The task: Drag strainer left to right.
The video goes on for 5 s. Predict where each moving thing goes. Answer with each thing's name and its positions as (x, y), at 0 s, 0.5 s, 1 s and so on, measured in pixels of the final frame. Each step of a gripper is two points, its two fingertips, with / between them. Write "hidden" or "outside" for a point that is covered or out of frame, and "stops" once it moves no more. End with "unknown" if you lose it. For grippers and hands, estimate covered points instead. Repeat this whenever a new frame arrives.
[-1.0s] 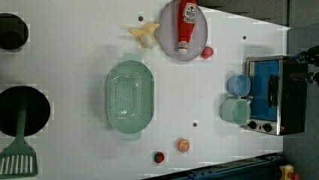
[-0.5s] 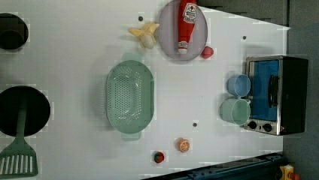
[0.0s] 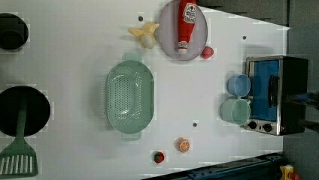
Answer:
green oval strainer: (129, 97) (129, 97) (132, 98) (135, 99) (138, 100) (141, 99) (151, 96) (172, 91) (191, 91) (206, 91) (213, 93)
black two-finger gripper: (286, 98)/(299, 122) (183, 100)/(201, 121) (169, 97)/(182, 119) (154, 94)/(163, 116) (140, 91)/(144, 114) (144, 89)/(147, 112) (157, 86)/(158, 109) (176, 83)/(177, 104) (193, 83)/(194, 104) (209, 83)/(209, 103) (215, 86)/(219, 104)

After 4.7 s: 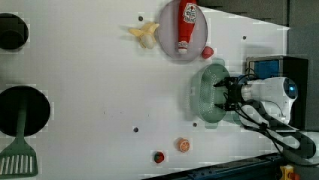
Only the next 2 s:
black two-finger gripper: (213, 86)/(214, 105) (217, 86)/(223, 104) (238, 84)/(247, 104) (289, 80)/(289, 101) (317, 78)/(309, 97)

